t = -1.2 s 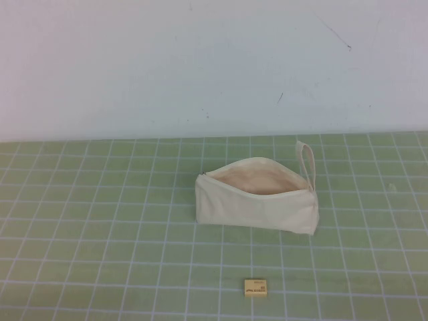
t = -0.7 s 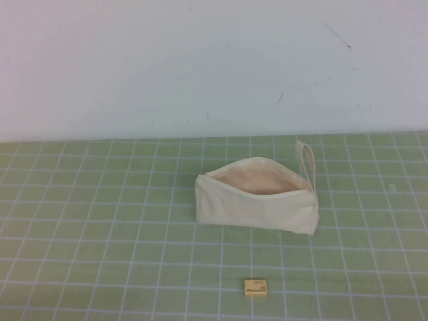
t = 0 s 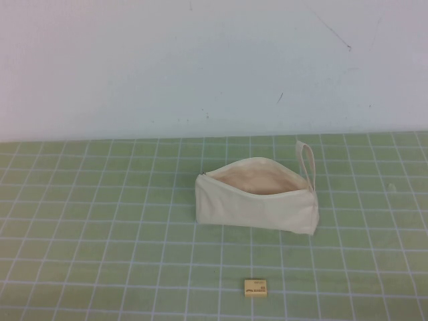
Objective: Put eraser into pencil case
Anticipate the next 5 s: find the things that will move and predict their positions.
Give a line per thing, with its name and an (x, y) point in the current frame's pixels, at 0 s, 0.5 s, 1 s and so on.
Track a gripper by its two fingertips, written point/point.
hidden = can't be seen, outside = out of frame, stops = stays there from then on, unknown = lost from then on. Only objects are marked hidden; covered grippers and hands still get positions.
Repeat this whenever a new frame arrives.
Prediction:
robot's right gripper: outside outside outside (355, 231)/(355, 231) (256, 270)/(256, 270) (248, 303)/(251, 270) (259, 293)/(264, 266) (261, 290)/(263, 277) (268, 219)/(272, 206) (278, 164)/(284, 152) (258, 175)/(269, 154)

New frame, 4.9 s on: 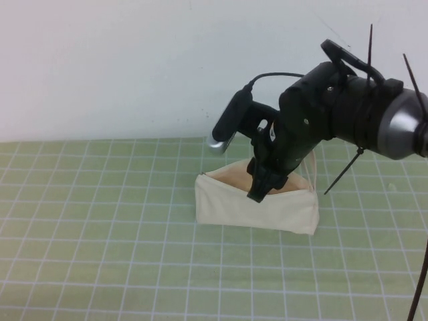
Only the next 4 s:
robot's right gripper: (260, 178)/(269, 161) (264, 127)/(269, 121) (371, 139)/(371, 139) outside outside outside outside stops

